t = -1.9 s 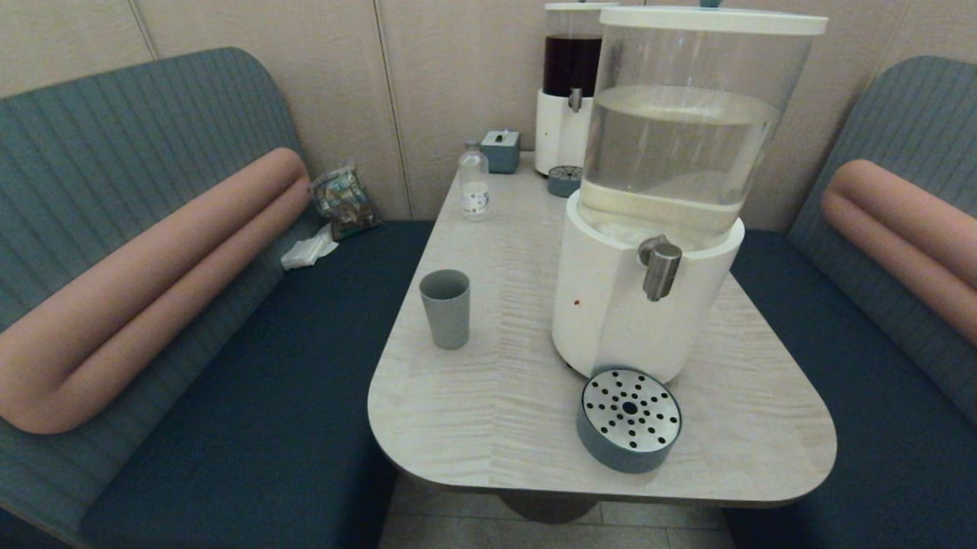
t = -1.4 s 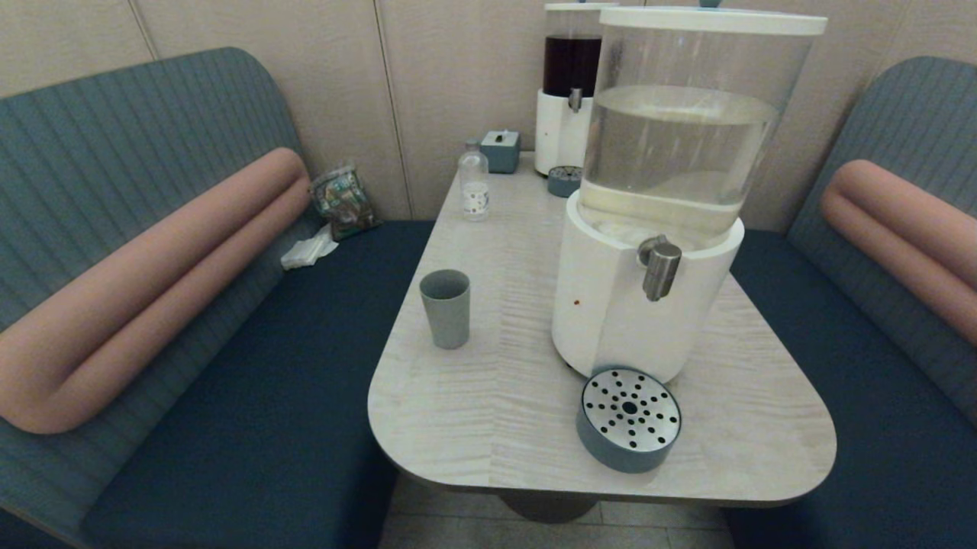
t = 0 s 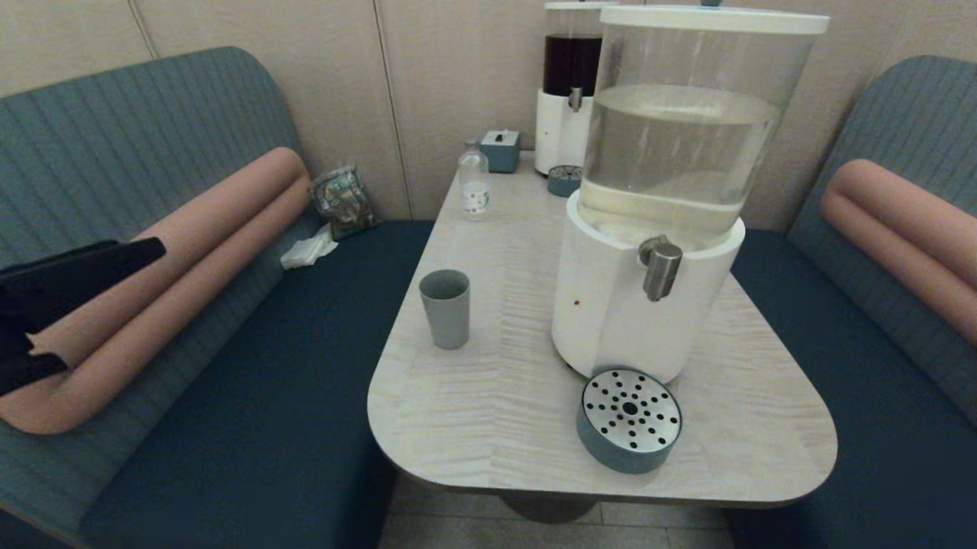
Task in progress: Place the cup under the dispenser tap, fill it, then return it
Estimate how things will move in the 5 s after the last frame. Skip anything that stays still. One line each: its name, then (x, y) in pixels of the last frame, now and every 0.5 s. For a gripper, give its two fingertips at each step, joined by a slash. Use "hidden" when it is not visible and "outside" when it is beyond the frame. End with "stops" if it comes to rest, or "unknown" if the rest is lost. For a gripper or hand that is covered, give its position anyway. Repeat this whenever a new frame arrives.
robot's left gripper: (119, 248)/(152, 240) (167, 261)/(207, 277) (285, 247)/(323, 305) (325, 286)/(355, 335) (383, 310)/(405, 356) (405, 304)/(427, 345) (437, 291)/(465, 324) (439, 281)/(471, 310) (447, 280)/(479, 309) (446, 279)/(479, 309) (450, 280)/(471, 298)

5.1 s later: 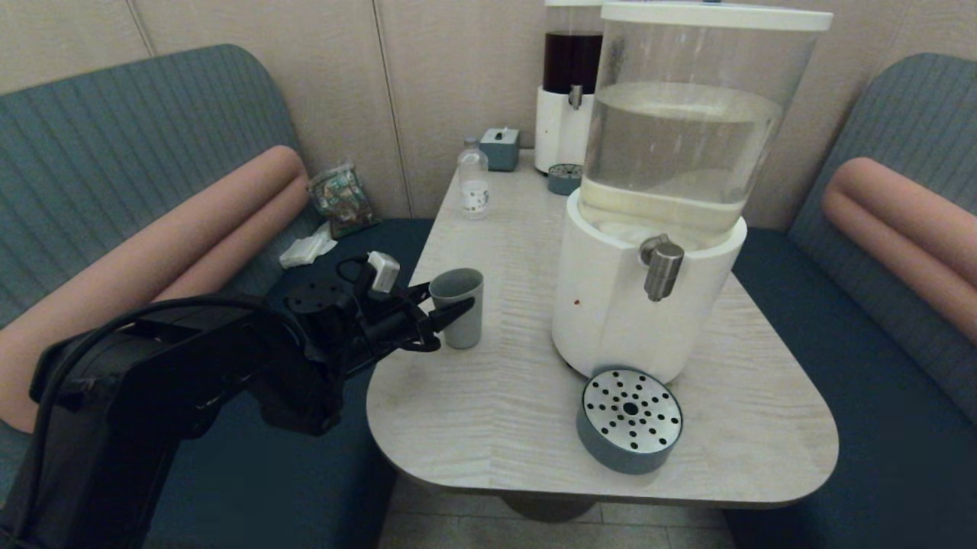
grey cup: (458, 307) (451, 297) (504, 309) (582, 336) (611, 359) (622, 360) (634, 358) (639, 360) stops
robot's left gripper: (450, 280)/(471, 297) (443, 269)/(464, 286) (499, 275)/(523, 303) (574, 293)/(603, 324) (602, 316)/(630, 347) (613, 322)/(640, 353) (623, 330)/(651, 362) (615, 325)/(656, 369) (598, 339)/(645, 390) (565, 366)/(612, 419) (437, 286)/(460, 302)

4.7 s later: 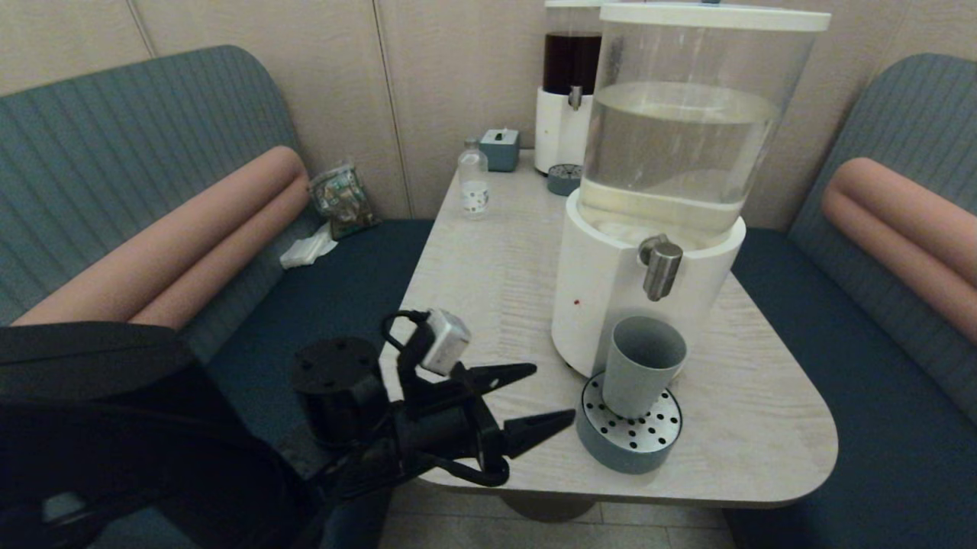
robot's left gripper: (533, 366)/(569, 408) (282, 223)/(283, 224) outside outside outside stops
robot's right gripper: outside outside outside outside outside outside outside (727, 184)/(728, 184) (703, 210)/(705, 210) (687, 232)/(688, 232) (666, 234)/(667, 234)

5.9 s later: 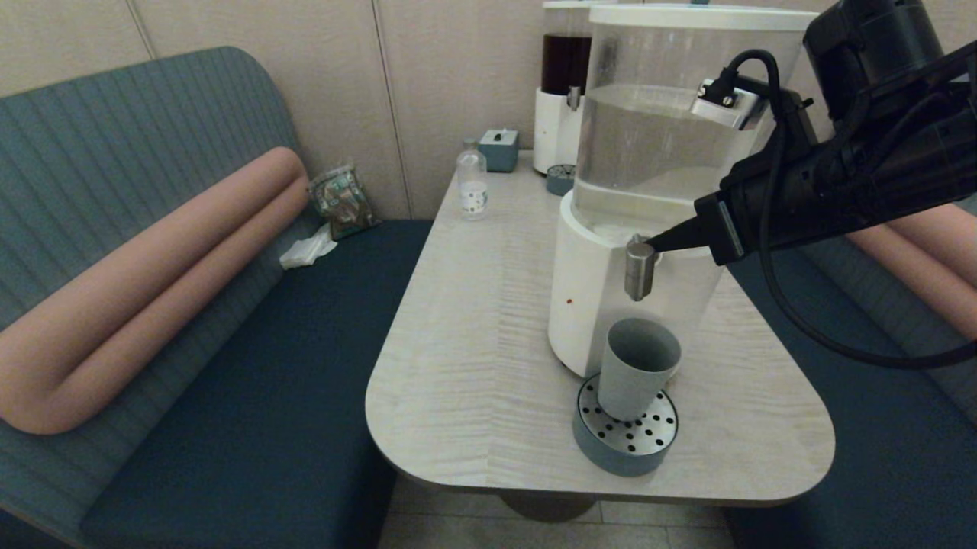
robot's right gripper: (635, 242)/(636, 242) (635, 248)/(636, 247) (637, 248)/(638, 247) (624, 243)/(625, 241) (633, 262)/(634, 261) (664, 275)/(665, 273) (675, 243)/(676, 241) (663, 235)/(664, 234) (654, 241)/(655, 240) (646, 245)/(647, 244) (661, 244)/(662, 243)

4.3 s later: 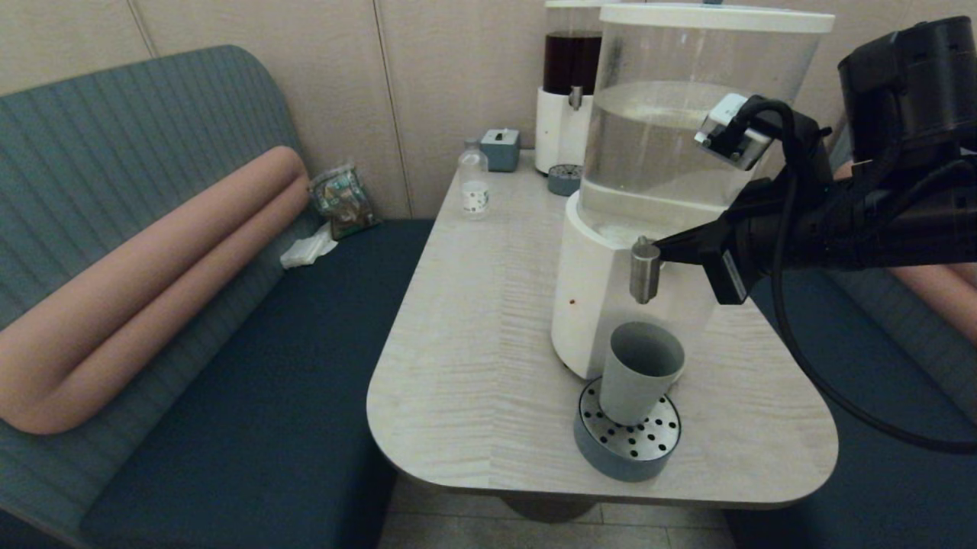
robot's right gripper: (648, 245)/(649, 243) (649, 246)/(650, 244) (669, 236)/(670, 235) (662, 235)/(663, 234) (653, 234)/(654, 233) (649, 237)/(650, 236) (641, 242)/(642, 241) (625, 235)/(626, 234) (611, 235)/(612, 234) (631, 220)/(632, 219) (645, 220)/(646, 219)

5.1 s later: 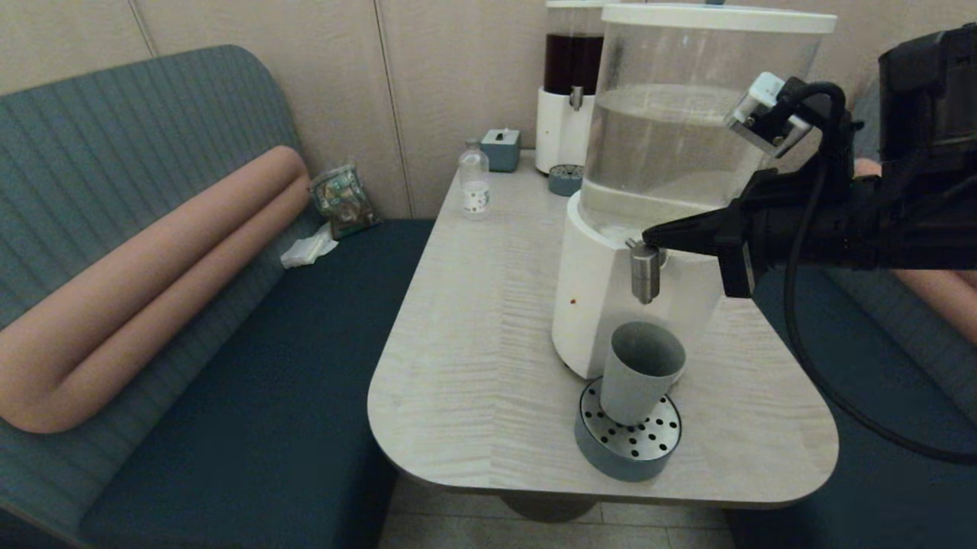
robot's right gripper: (652, 226)/(653, 225) (675, 217)/(677, 216) (888, 139)/(891, 139) outside outside outside outside (877, 28)/(878, 30) (630, 144)/(632, 144) (609, 189)/(611, 189) (612, 205)/(614, 205)

